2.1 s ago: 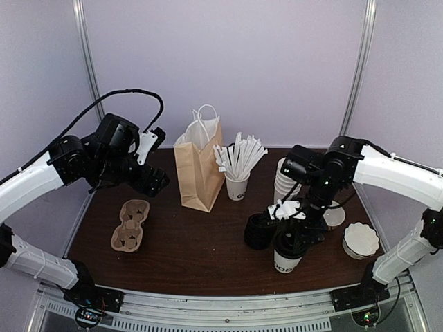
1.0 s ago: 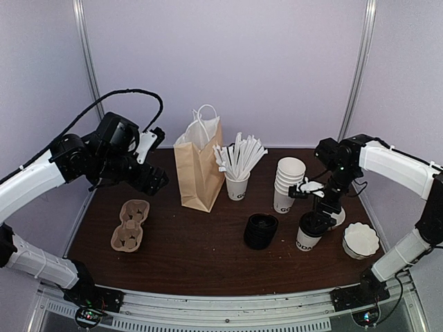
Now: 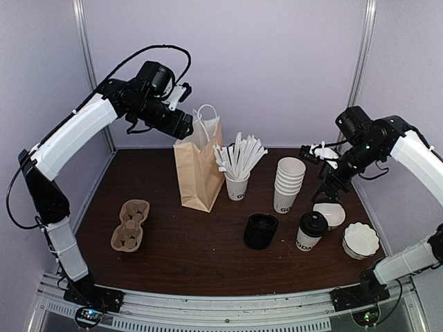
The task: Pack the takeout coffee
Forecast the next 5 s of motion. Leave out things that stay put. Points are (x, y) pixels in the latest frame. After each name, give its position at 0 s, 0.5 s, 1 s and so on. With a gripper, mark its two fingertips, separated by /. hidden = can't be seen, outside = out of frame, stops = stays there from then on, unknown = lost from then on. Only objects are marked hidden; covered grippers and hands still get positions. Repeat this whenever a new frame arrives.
brown paper bag: (199, 166) (199, 166) (192, 164) (165, 152) (172, 189) (189, 213) (203, 229) (208, 233) stops
robot's left gripper: (172, 125)/(191, 133) (181, 127)/(190, 130) (178, 131)/(178, 131) (147, 119)/(147, 119) (143, 146)/(143, 146) (173, 181)/(173, 181) (200, 190)/(200, 191) (174, 168)/(175, 181) (143, 173)/(156, 186) (113, 184)/(130, 189) (117, 218)/(133, 222)
robot's right gripper: (313, 201)/(318, 179) (310, 205)/(317, 183) (310, 204)/(316, 183) (307, 197)/(313, 176) (299, 177)/(305, 158) (278, 172)/(281, 159) (259, 184)/(260, 169) (235, 193)/(235, 173) (218, 198)/(218, 190) (214, 197)/(214, 197) (216, 197)/(216, 197)

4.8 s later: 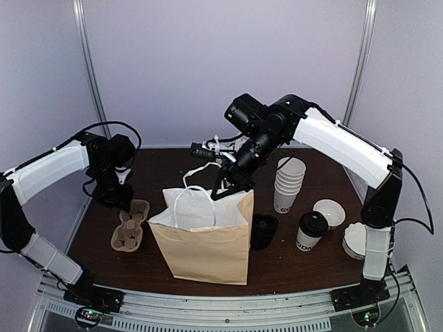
brown paper bag: (206, 234) (206, 235) (206, 239) (205, 238) (202, 232) (201, 233) (200, 234) (199, 233) (199, 228) stops
cardboard cup carrier: (130, 225) (130, 225) (130, 226) (125, 213) (116, 179) (135, 160) (155, 141) (166, 131) (172, 141) (191, 149) (195, 141)
robot's left gripper: (112, 207)/(128, 212) (122, 219)/(136, 222) (127, 222)/(138, 224) (125, 226)/(135, 228) (111, 180)/(121, 181) (126, 137)/(131, 138) (153, 126)/(153, 128) (160, 129)/(157, 132) (170, 144)/(164, 149) (192, 159)/(188, 162) (194, 143)/(190, 148)
robot's right gripper: (214, 199)/(214, 199) (215, 200)/(215, 200) (215, 203)/(215, 203) (215, 205)/(215, 205) (209, 199)/(209, 199) (206, 209)/(206, 200) (214, 196)/(214, 193) (210, 193)/(210, 193) (208, 186)/(208, 186) (209, 186)/(209, 186) (205, 192)/(205, 192)

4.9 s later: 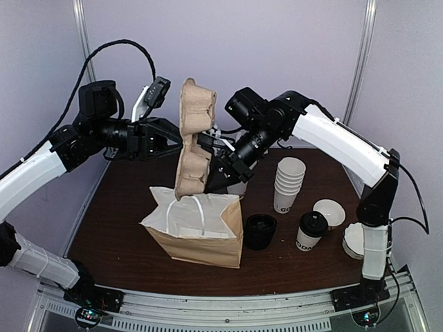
brown paper bag: (198, 226) (198, 229) (197, 229) (199, 234) (197, 236) (189, 238) (183, 237) (170, 239) (165, 240) stops
cardboard cup carrier: (195, 139) (197, 156) (195, 183) (192, 195) (191, 213) (190, 219) (182, 221) (171, 221) (162, 206) (158, 204) (155, 208)
robot's left gripper: (193, 143)/(189, 147) (195, 161)/(191, 166) (192, 185)/(189, 191) (186, 198)/(185, 207) (184, 212)/(183, 222) (178, 211)/(177, 223) (177, 214)/(175, 226) (159, 210)/(158, 221) (152, 204)/(152, 217) (152, 210)/(152, 222) (147, 205)/(148, 217)
robot's right gripper: (206, 191)/(206, 191) (208, 193)/(208, 193) (206, 193)/(206, 193) (205, 195)/(205, 195) (204, 195)/(204, 195) (204, 196)/(204, 196) (204, 198)/(204, 198) (212, 210)/(208, 200) (232, 212)/(224, 197) (208, 236)/(195, 213) (199, 238)/(183, 210)

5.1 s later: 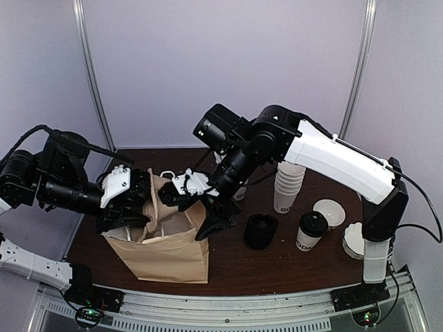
brown paper bag: (163, 242) (163, 244) (166, 245) (169, 246) (170, 247) (171, 248) (170, 247) (167, 241) (164, 240) stops
cardboard cup carrier: (154, 210) (154, 218) (157, 219) (162, 215) (164, 228) (168, 230) (171, 226) (168, 216) (162, 209) (157, 204) (153, 201)
robot's left gripper: (147, 207)/(148, 219) (143, 208)/(143, 220) (154, 214)/(154, 225) (156, 210)/(157, 221) (159, 225)/(158, 235) (168, 228)/(166, 238) (164, 225)/(162, 234) (160, 212)/(160, 222) (159, 206)/(159, 216) (151, 203)/(151, 213) (145, 201)/(144, 212)
robot's right gripper: (198, 240)/(181, 211) (200, 244)/(179, 213) (223, 249)/(201, 225) (232, 257)/(207, 235) (235, 251)/(209, 228) (250, 243)/(225, 218) (226, 230)/(212, 206) (209, 212)/(202, 191) (210, 213)/(200, 192) (205, 218)/(192, 194) (203, 244)/(185, 222)

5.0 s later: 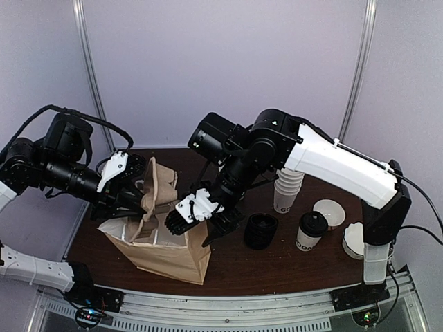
brown paper bag: (163, 243) (171, 245) (178, 246) (179, 244) (179, 243) (178, 241) (175, 240) (173, 240) (173, 239) (174, 237) (157, 234)
cardboard cup carrier: (152, 201) (158, 214) (165, 227) (170, 232) (171, 228) (170, 223) (168, 223) (167, 223) (168, 224) (171, 224) (157, 217)
robot's left gripper: (146, 202)/(145, 212) (150, 217)/(148, 227) (164, 224)/(160, 234) (170, 230)/(166, 240) (174, 220)/(171, 230) (172, 217)/(169, 226) (171, 220)/(170, 229) (170, 221)/(169, 230) (170, 229)/(168, 238) (168, 220)/(166, 230) (147, 210)/(148, 219)
robot's right gripper: (204, 245)/(185, 224) (206, 242)/(206, 242) (214, 237)/(214, 237) (218, 233)/(214, 231) (225, 243)/(209, 232) (225, 261)/(203, 246) (219, 261)/(197, 241) (217, 274)/(188, 253) (228, 246)/(197, 218) (256, 213)/(243, 187) (209, 223)/(204, 206)

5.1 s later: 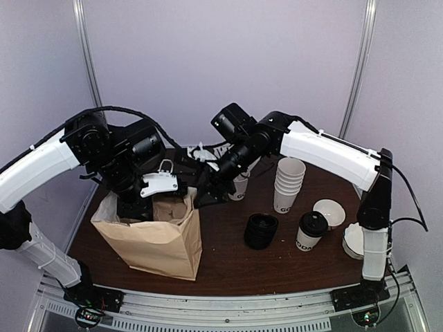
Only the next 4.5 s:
brown paper bag: (152, 233) (154, 234) (156, 234) (158, 234) (158, 234) (159, 235) (161, 237) (162, 241) (160, 246) (153, 244)
cardboard cup carrier: (153, 215) (155, 216) (156, 217) (158, 218) (158, 218) (158, 218) (157, 219) (155, 221) (152, 228) (148, 233)
robot's left gripper: (150, 211)/(150, 220) (149, 225)/(150, 234) (153, 219)/(155, 227) (160, 219)/(161, 226) (160, 218)/(161, 226) (160, 218)/(162, 225) (154, 221)/(157, 228) (153, 221)/(157, 227) (148, 230)/(153, 236) (143, 236)/(148, 242)
robot's right gripper: (195, 205)/(194, 189) (195, 196)/(197, 180) (220, 212)/(210, 190) (188, 232)/(178, 206) (183, 241)/(177, 223) (185, 237)/(184, 236) (191, 229)/(191, 229) (198, 213)/(198, 213) (202, 213)/(199, 206) (218, 187)/(213, 169)

